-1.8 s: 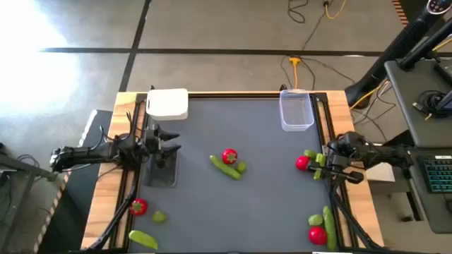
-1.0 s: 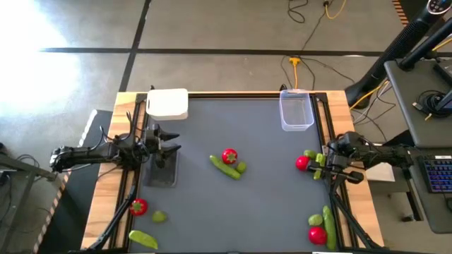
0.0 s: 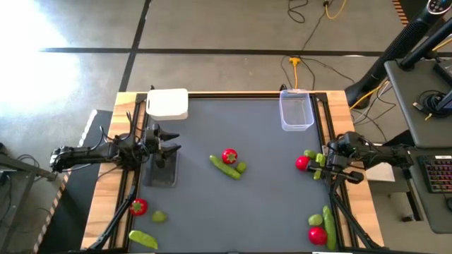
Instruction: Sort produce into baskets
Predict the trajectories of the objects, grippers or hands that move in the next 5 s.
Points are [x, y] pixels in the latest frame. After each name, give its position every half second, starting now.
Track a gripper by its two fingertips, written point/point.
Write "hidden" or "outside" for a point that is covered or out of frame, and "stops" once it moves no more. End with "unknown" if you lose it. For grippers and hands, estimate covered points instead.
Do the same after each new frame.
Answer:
robot's right gripper: [331, 195]/[328, 194] [331, 195]/[328, 194] [331, 195]/[328, 194] [331, 195]/[328, 194] [331, 195]/[328, 194] [331, 195]/[328, 194] [331, 195]/[328, 194] [333, 196]/[329, 195] [336, 196]/[333, 196] [324, 192]/[321, 191] [290, 130]/[289, 131]

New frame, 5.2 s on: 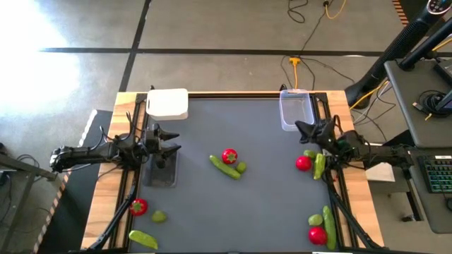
red tomato: [303, 163] [303, 163] [303, 163] [304, 163] [304, 164] [302, 164] [299, 164] [289, 145] [294, 122] [294, 106] [289, 101]
robot's right gripper: [293, 123]/[292, 124] [295, 120]/[294, 120] [289, 136]/[290, 135] [300, 157]/[304, 154] [300, 166]/[311, 159] [296, 169]/[310, 163] [292, 169]/[304, 165] [279, 151]/[290, 148] [288, 117]/[300, 115] [288, 106]/[299, 104] [283, 104]/[295, 101]

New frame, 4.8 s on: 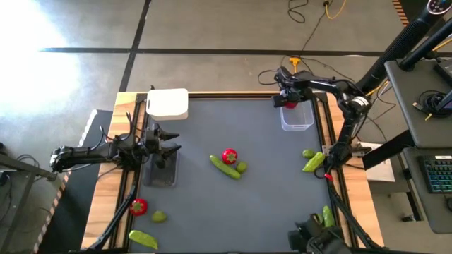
red tomato: hidden hidden [318, 236] [318, 236] [318, 236] [318, 236] [318, 237] [317, 239] [308, 228] hidden hidden
robot's right gripper: [284, 104]/[295, 101] [281, 101]/[295, 97] [277, 101]/[292, 96] [271, 157]/[284, 149] [296, 214]/[311, 204] [311, 245]/[325, 232] [313, 246]/[324, 231] [312, 250]/[322, 235] [303, 243]/[311, 231] [277, 163]/[288, 154] [289, 111]/[302, 106]

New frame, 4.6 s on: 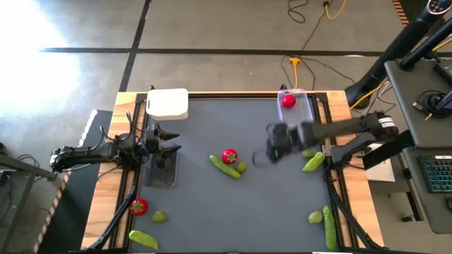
robot's left gripper: [180, 136]/[181, 146] [180, 136]/[181, 146] [180, 136]/[181, 146] [180, 136]/[181, 146] [180, 136]/[181, 146] [180, 136]/[181, 146] [180, 136]/[181, 146] [180, 136]/[181, 146] [180, 136]/[181, 141] [175, 127]/[178, 130] [151, 103]/[160, 108]
robot's right gripper: [277, 147]/[288, 139] [291, 110]/[303, 105] [292, 113]/[304, 107] [296, 108]/[311, 103] [275, 110]/[289, 102] [247, 152]/[255, 139] [234, 155]/[238, 139] [227, 154]/[229, 136] [231, 157]/[231, 140] [228, 162]/[227, 146] [229, 159]/[228, 146]

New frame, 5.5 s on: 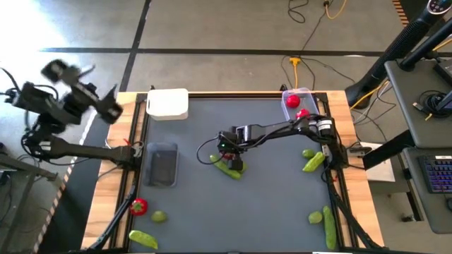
red tomato with green stem: [229, 155] [252, 140] [275, 125] [299, 110] [302, 102] [302, 104] [302, 106] hidden hidden hidden hidden
robot's left gripper: [101, 64]/[118, 82] [165, 141]/[157, 156] [184, 163]/[173, 174] [182, 169]/[172, 177] [184, 169]/[174, 178] [188, 170]/[180, 178] [188, 169]/[179, 177] [190, 165]/[184, 174] [185, 180]/[176, 189] [175, 193]/[160, 200] [155, 201]/[154, 209]
robot's right gripper: [229, 158]/[230, 146] [233, 143]/[236, 131] [273, 110]/[283, 102] [292, 114]/[303, 109] [297, 104]/[309, 100] [297, 108]/[310, 104] [294, 101]/[309, 96] [274, 107]/[286, 97] [261, 118]/[272, 106] [250, 117]/[261, 106] [250, 117]/[261, 105]

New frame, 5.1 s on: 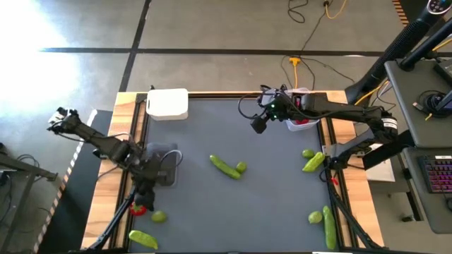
red tomato with green stem: [138, 207] hidden hidden hidden hidden hidden [143, 222] hidden hidden [195, 150] [213, 139]
robot's left gripper: [153, 204]/[152, 212] [143, 205]/[145, 215] [139, 203]/[140, 215] [140, 211]/[141, 224] [142, 211]/[142, 224] [136, 211]/[140, 227] [140, 214]/[145, 231] [143, 212]/[147, 225] [164, 176]/[166, 189] [205, 144]/[206, 154] [223, 138]/[225, 147]
robot's right gripper: [250, 116]/[261, 104] [252, 113]/[263, 101] [252, 113]/[263, 100] [253, 111]/[264, 98] [253, 111]/[264, 99] [255, 110]/[266, 98] [255, 110]/[266, 98] [255, 110]/[267, 98] [246, 118]/[255, 104] [249, 145]/[256, 131] [249, 140]/[258, 125]

